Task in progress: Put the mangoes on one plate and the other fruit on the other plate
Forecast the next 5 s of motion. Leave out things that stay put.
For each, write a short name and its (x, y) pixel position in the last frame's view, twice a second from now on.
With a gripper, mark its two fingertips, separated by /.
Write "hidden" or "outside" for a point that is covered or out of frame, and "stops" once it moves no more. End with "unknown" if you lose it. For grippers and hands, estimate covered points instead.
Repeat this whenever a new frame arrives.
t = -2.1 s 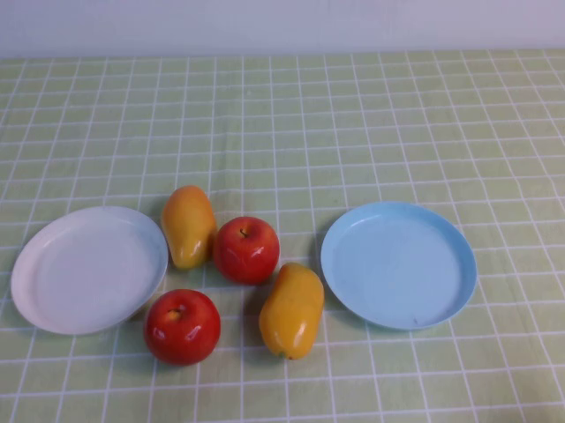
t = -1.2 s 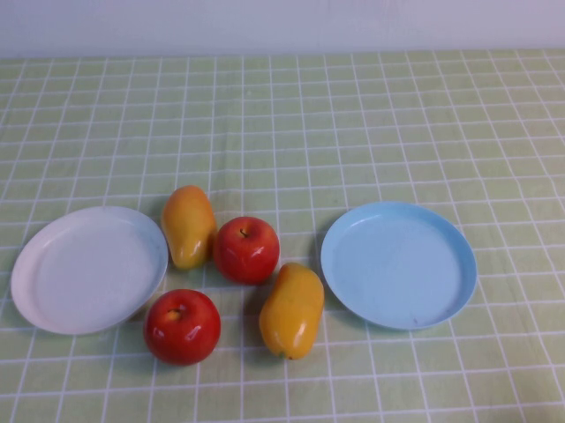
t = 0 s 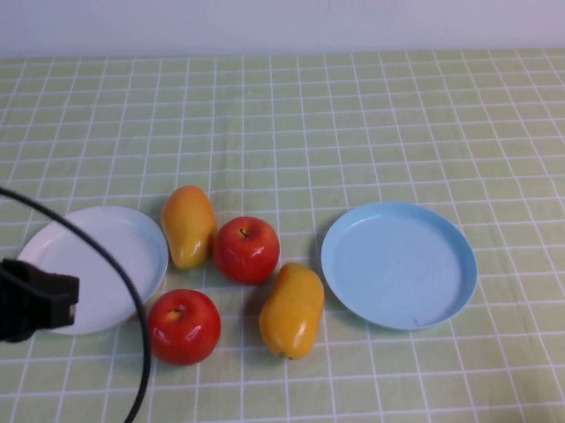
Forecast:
red apple: (182, 326) (182, 326) (182, 326) (182, 326) (182, 326) (184, 324) (158, 295) (132, 263) (66, 267) (65, 277) (67, 277)
robot's left gripper: (66, 293)/(67, 293) (171, 318)/(171, 319) (153, 306)/(201, 349) (155, 294)/(201, 336) (155, 303)/(200, 342) (160, 302)/(201, 340) (161, 298)/(198, 333) (110, 237)/(153, 270) (24, 248)/(77, 264) (19, 249)/(81, 264) (131, 217)/(180, 238)

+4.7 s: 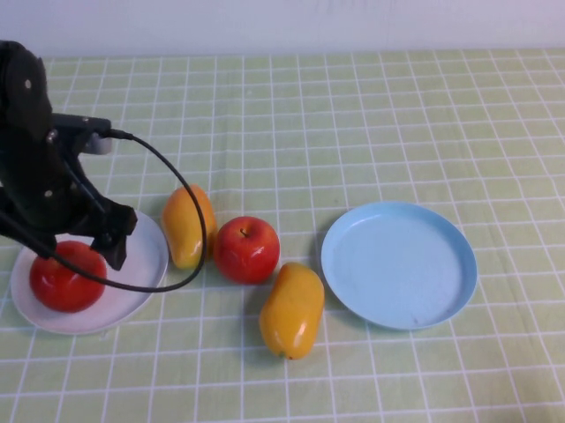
red apple: (68, 276) (65, 278) (64, 285) (64, 282) (64, 284) stops
red apple: (246, 249) (246, 249) (246, 249) (245, 248) (243, 246) (207, 190) (141, 223) (126, 242) (130, 246) stops
robot's left gripper: (56, 252)/(116, 263) (206, 205)/(248, 236) (228, 218)/(266, 249) (229, 224)/(267, 254) (229, 223)/(263, 251) (189, 162)/(230, 188) (124, 196)/(167, 216) (96, 206)/(144, 226) (100, 199)/(130, 211) (76, 160)/(77, 161) (33, 304)/(34, 304)

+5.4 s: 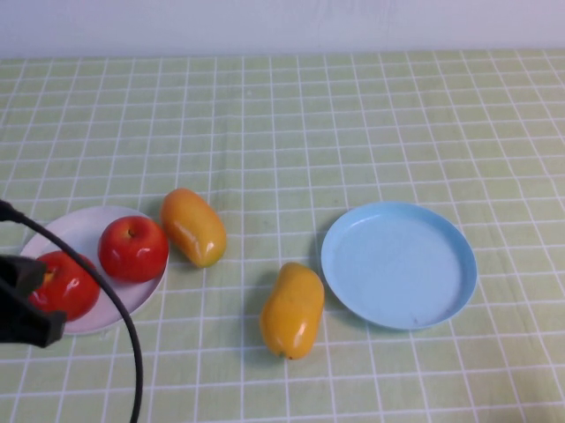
robot's left gripper: (33, 276)/(34, 276) outside outside outside stops
robot's right gripper: outside outside outside outside outside outside outside (535, 313)/(535, 313) (299, 310)/(335, 304) (259, 289)/(320, 293) (261, 310)/(320, 313)

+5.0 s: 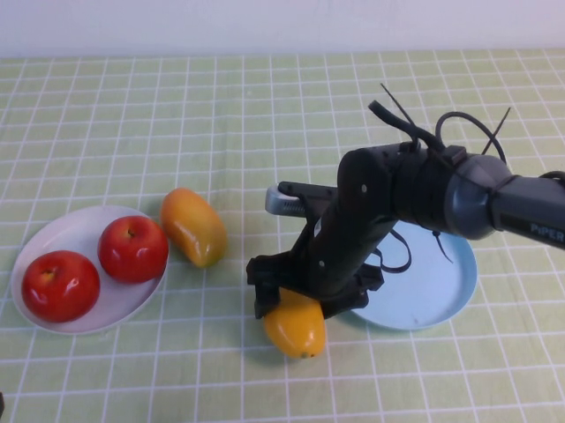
yellow mango: (292, 312) (305, 307) (388, 257) (388, 266) (388, 265) (388, 263) (389, 263) (389, 263) (388, 263) (388, 263) (383, 265)
orange-yellow mango: (193, 226) (193, 226) (193, 226) (193, 226) (193, 226) (193, 226) (196, 224) (212, 215) (307, 202) (431, 204) (448, 238)
robot's right gripper: (261, 310)/(320, 313) (276, 301)/(322, 297) (358, 249)/(404, 246) (353, 251)/(411, 243) (234, 202)/(287, 183) (176, 220)/(221, 192) (180, 236)/(222, 207) (187, 234)/(219, 209) (277, 191)/(317, 167) (428, 218)/(475, 205) (419, 245)/(463, 233)

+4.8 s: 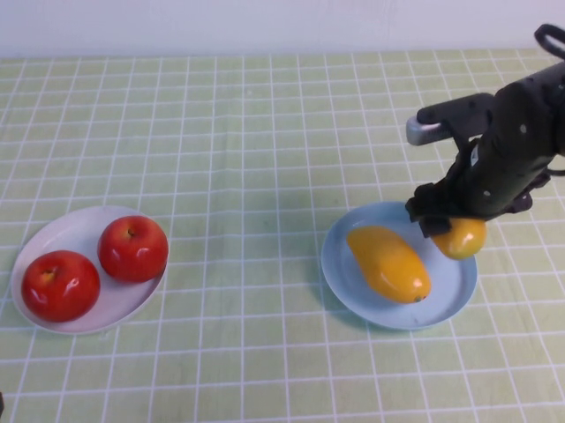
yellow mango: (388, 263) (374, 268) stops
orange-yellow mango: (452, 220) (443, 265) (431, 259) stops
robot's right gripper: (429, 228)/(476, 217) (412, 259)/(464, 241) (413, 235)/(458, 217) (486, 246)/(487, 246) (553, 314)/(553, 314) (560, 287)/(560, 287) outside outside outside outside outside

